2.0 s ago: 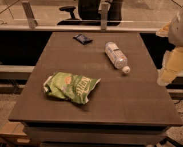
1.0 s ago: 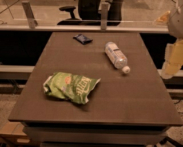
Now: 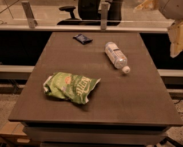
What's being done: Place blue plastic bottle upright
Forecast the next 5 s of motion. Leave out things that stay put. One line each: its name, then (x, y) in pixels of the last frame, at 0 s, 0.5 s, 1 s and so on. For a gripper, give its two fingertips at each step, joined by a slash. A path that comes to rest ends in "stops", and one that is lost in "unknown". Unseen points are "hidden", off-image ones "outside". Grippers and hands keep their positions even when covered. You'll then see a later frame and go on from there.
robot gripper with yellow fingers: (134, 11)/(173, 57) (131, 9)/(172, 53) (128, 8)/(172, 49) (124, 6)/(172, 45) (118, 11)/(168, 39) (112, 18)/(161, 35) (107, 26)/(152, 33) (106, 32)/(149, 37) (105, 34)/(147, 39) (104, 36)/(144, 42) (103, 44)/(142, 50)

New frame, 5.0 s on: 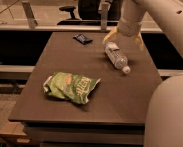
clear plastic water bottle: (117, 57) (117, 57) (117, 57) (117, 57) (118, 56) (120, 56) (121, 56) (121, 55) (121, 54) (120, 51) (119, 49)
robot gripper with yellow fingers: (103, 44)/(142, 50) (101, 52)/(139, 51) (100, 57)/(136, 52) (101, 61)/(133, 52) (102, 63)/(132, 54) (104, 63)/(133, 56) (107, 63)/(132, 57) (113, 61)/(130, 55) (113, 58)/(129, 54) (111, 53)/(128, 54) (110, 48)/(127, 53)

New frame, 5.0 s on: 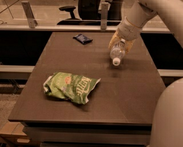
clear plastic water bottle: (119, 49) (118, 47) (118, 46) (121, 46) (123, 45) (119, 45) (120, 44) (121, 45) (120, 45) (120, 44) (122, 42)
robot gripper with yellow fingers: (110, 48)/(127, 53) (108, 46)/(125, 52) (108, 44)/(126, 51) (113, 43)/(128, 51) (114, 42)/(130, 51) (112, 40)/(125, 52) (113, 37)/(124, 52) (113, 38)/(124, 54) (112, 38)/(122, 54) (112, 38)/(119, 53) (113, 37)/(120, 52)

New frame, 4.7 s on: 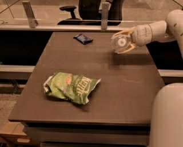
clear plastic water bottle: (120, 43) (123, 42) (126, 42) (125, 46) (125, 48) (126, 49) (125, 54) (123, 59) (125, 57) (128, 54) (130, 51)
robot gripper with yellow fingers: (112, 38)/(118, 53) (114, 37)/(122, 52) (117, 37)/(124, 52) (116, 41)/(124, 57) (116, 43)/(123, 59) (116, 45)/(124, 60) (116, 49)/(124, 67) (114, 53)/(122, 74) (115, 53)/(123, 72) (117, 50)/(125, 69) (120, 48)/(127, 65)

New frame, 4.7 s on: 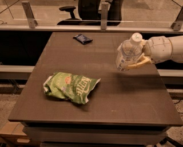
clear plastic water bottle: (129, 53) (131, 50) (133, 47) (134, 46) (132, 46) (130, 47) (128, 47) (126, 47) (126, 47) (125, 46) (124, 45)
robot gripper with yellow fingers: (118, 49)/(126, 68) (120, 47)/(128, 63) (123, 44)/(129, 59) (125, 43)/(130, 56) (123, 43)/(128, 56) (122, 44)/(126, 56) (120, 44)/(125, 56) (119, 44)/(123, 56) (118, 44)/(122, 56) (118, 43)/(121, 55) (120, 40)/(123, 59)

